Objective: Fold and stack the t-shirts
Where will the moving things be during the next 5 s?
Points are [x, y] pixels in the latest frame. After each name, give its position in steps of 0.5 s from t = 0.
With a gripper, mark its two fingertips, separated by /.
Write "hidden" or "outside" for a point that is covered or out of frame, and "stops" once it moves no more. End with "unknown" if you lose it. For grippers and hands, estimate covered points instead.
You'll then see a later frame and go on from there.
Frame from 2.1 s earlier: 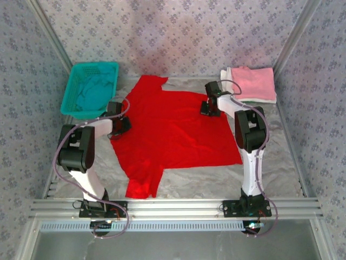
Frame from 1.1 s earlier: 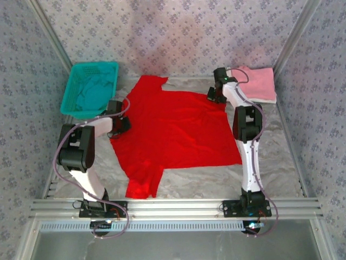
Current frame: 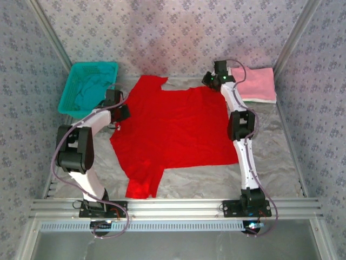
robot's left gripper: [125, 114]/[125, 114] [131, 105]/[131, 105] [136, 106]/[136, 106] [138, 100]/[138, 100] [139, 91]/[139, 91] [136, 75]/[141, 73] [122, 131]/[131, 128] [120, 177]/[129, 173] [121, 185]/[130, 180] [126, 184]/[128, 183] [125, 173]/[125, 173]
robot's right gripper: [204, 80]/[206, 81] [212, 70]/[214, 71] [212, 97]/[213, 97] [214, 103]/[214, 103] [214, 97]/[214, 97] [217, 88]/[220, 90] [214, 136]/[223, 137] [204, 135]/[216, 132] [205, 134]/[218, 131] [206, 134]/[220, 132] [231, 130]/[244, 135]

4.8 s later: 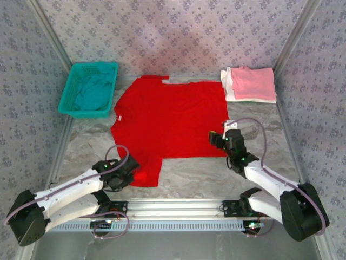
red t-shirt: [168, 125] [168, 124] [169, 124] [170, 124] [171, 124] [171, 122] [172, 118] [172, 116] stops
robot's left gripper: [125, 180]/[125, 180] [122, 172]/[122, 172] [120, 172]/[120, 172] [115, 170]/[115, 170] [108, 162]/[108, 162] [113, 146]/[113, 146] [121, 123]/[121, 123] [124, 115]/[124, 115] [128, 92]/[133, 92] [121, 119]/[129, 118] [123, 132]/[123, 132]
robot's right gripper: [213, 132]/[227, 132] [237, 144]/[245, 150] [232, 149]/[238, 153] [235, 149]/[235, 150] [237, 157]/[237, 157] [234, 147]/[235, 147] [233, 139]/[234, 139] [230, 132]/[232, 133] [232, 118]/[236, 122] [223, 128]/[228, 130] [218, 130]/[223, 133]

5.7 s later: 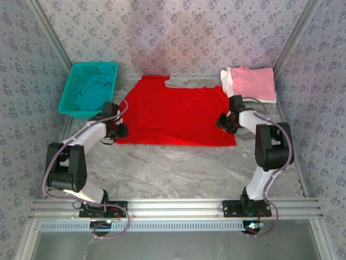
robot's left gripper: [117, 135]/[125, 133] [121, 134]/[124, 133] [118, 132]/[118, 132] [116, 141]/[116, 141] [110, 137]/[116, 135] [126, 134]/[132, 133] [123, 138]/[129, 137] [121, 138]/[127, 137] [121, 142]/[127, 140] [120, 144]/[126, 143] [120, 145]/[127, 143]
robot's right gripper: [218, 126]/[222, 128] [217, 124]/[222, 127] [220, 127]/[224, 130] [221, 127]/[225, 130] [222, 124]/[227, 127] [217, 127]/[222, 130] [218, 124]/[223, 128] [224, 120]/[228, 124] [227, 122]/[231, 126] [214, 127]/[219, 129] [217, 137]/[222, 139]

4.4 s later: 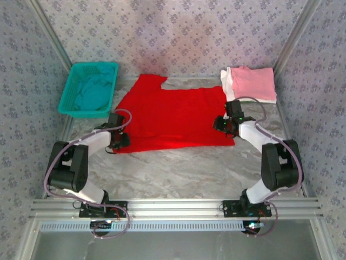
red t-shirt: [170, 117] [171, 119] [172, 123] stops
robot's left gripper: [120, 144]/[126, 143] [120, 144]/[127, 143] [118, 152]/[125, 150] [127, 139]/[135, 137] [132, 143]/[137, 142] [136, 135]/[136, 135] [147, 115]/[150, 115] [141, 114]/[149, 114] [152, 114]/[161, 115] [154, 117]/[156, 117] [155, 117]/[155, 117]
robot's right gripper: [216, 125]/[221, 127] [216, 135]/[221, 137] [219, 144]/[224, 146] [214, 131]/[221, 134] [208, 131]/[215, 132] [209, 128]/[218, 129] [210, 129]/[219, 131] [208, 131]/[217, 133] stops

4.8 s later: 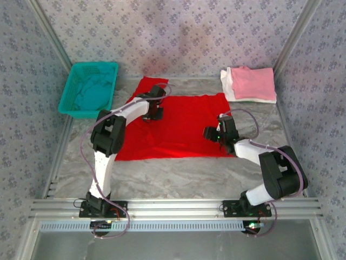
robot's left gripper: [155, 117]/[155, 117] [158, 114]/[158, 114] [151, 113]/[158, 113] [150, 117]/[155, 117] [151, 119]/[151, 119] [156, 118]/[156, 118] [159, 112]/[159, 112] [147, 112]/[156, 114] [127, 142]/[136, 141] [124, 146]/[133, 145] [127, 150]/[138, 150]
robot's right gripper: [206, 131]/[216, 133] [206, 131]/[216, 133] [206, 131]/[215, 133] [206, 131]/[215, 133] [205, 131]/[215, 133] [205, 131]/[215, 134] [205, 131]/[214, 134] [205, 131]/[214, 133] [205, 137]/[209, 137] [218, 142]/[221, 143] [226, 150]/[229, 152]

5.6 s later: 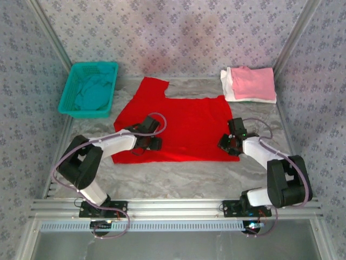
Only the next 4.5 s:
red t-shirt: [172, 127] [172, 126] [172, 125] [172, 125] [173, 127] [175, 129] [178, 133] [178, 136] [173, 140] [171, 141]
robot's left gripper: [148, 143]/[158, 144] [148, 143]/[158, 144] [148, 141]/[157, 142] [140, 136]/[151, 136] [125, 153]/[135, 150] [120, 172]/[130, 166] [127, 147]/[136, 143] [132, 150]/[139, 147] [126, 163]/[135, 158] [133, 87]/[144, 85]
robot's right gripper: [220, 145]/[225, 148] [220, 141]/[225, 144] [221, 135]/[226, 139] [213, 129]/[218, 132] [211, 147]/[216, 148] [218, 160]/[223, 164] [218, 148]/[225, 152] [223, 110]/[231, 115] [225, 104]/[233, 109] [222, 97]/[230, 101]

